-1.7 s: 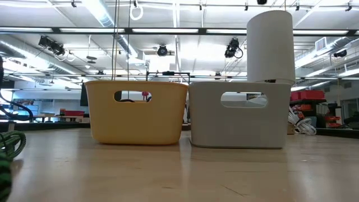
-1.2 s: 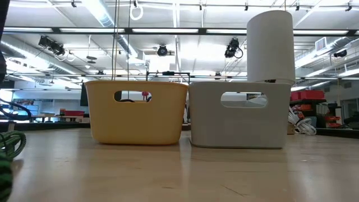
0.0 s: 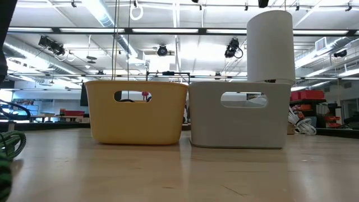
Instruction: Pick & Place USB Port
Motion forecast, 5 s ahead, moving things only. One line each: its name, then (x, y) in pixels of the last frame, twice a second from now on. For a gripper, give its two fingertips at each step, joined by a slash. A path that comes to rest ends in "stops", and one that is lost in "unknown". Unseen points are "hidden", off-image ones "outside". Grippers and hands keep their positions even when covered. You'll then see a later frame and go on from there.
green and black braided cable: (3, 177) (3, 177) (3, 177) (3, 177) (3, 177) (3, 177) (3, 177) (3, 177) (3, 177) (3, 177) (42, 7)
green coiled cable: (7, 146) (7, 146) (7, 146) (7, 146) (7, 146) (7, 146) (7, 146) (7, 146) (7, 146) (12, 149) (18, 151)
robot's right gripper: outside (228, 4)/(228, 5) (214, 56)/(214, 57) (221, 88)/(223, 91) (216, 78)/(226, 95) (201, 47)/(206, 69) (204, 23)/(203, 49) (207, 6)/(202, 33) outside/(205, 27) (208, 1)/(203, 29) (205, 4)/(200, 31)

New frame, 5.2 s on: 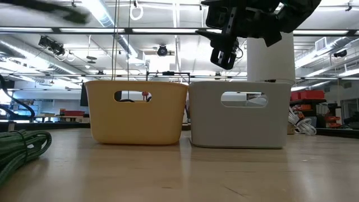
green and black braided cable: (42, 7) hidden hidden hidden hidden hidden hidden (218, 2) (228, 29) (238, 57) hidden
robot's left gripper: outside outside outside outside outside outside outside outside (161, 11)/outside stops
robot's right gripper: (205, 5)/(200, 31) outside/(192, 1) outside outside outside outside outside outside (211, 33)/(212, 35) (224, 67)/(225, 68) (227, 86)/(231, 90)

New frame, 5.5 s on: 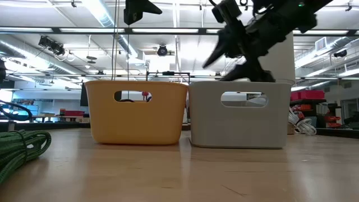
robot's left gripper: (160, 12)/outside (160, 11)/outside (161, 10)/outside (127, 3)/outside (92, 4)/outside (79, 62)/(43, 48) (78, 106)/(21, 96) (49, 134)/(6, 132) (9, 165)/outside outside outside
robot's right gripper: (208, 71)/(218, 86) outside/(180, 2) outside outside outside outside outside outside outside stops

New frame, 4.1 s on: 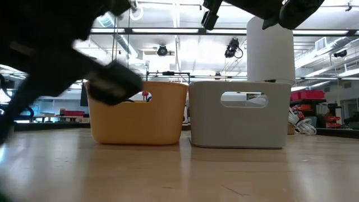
robot's right gripper: outside outside outside outside outside outside outside outside outside outside (215, 41)/(215, 42)

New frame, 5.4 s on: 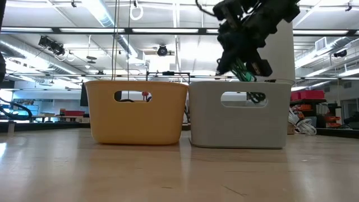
green coiled cable: (243, 78) (246, 95) (244, 105) (243, 110) hidden hidden hidden hidden hidden hidden hidden
robot's left gripper: outside outside outside outside outside outside outside outside outside (98, 7)/(97, 5) (96, 31)/(95, 29)
robot's right gripper: (220, 69)/(221, 69) (219, 92)/(221, 94) (213, 94)/(217, 98) (208, 89)/(221, 103) (205, 88)/(218, 103) (191, 46)/(198, 66) outside outside outside (279, 2)/(268, 23) (274, 30)/(267, 49)

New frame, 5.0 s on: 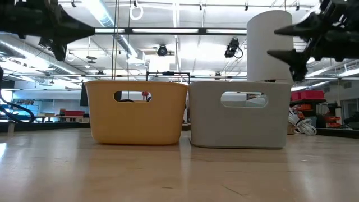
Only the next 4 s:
robot's left gripper: (96, 31)/(95, 29) (95, 53)/(95, 51) (95, 54)/(95, 53) (96, 54)/(95, 53) (98, 56)/(98, 54) (98, 56)/(98, 55) (98, 51)/(98, 50) (97, 48)/(96, 47) (98, 47)/(97, 46)
robot's right gripper: (274, 30)/(267, 49) (276, 28)/(268, 47) (276, 28)/(268, 47) (283, 22)/(273, 42) (292, 7)/(280, 28) (290, 14)/(278, 34) stops

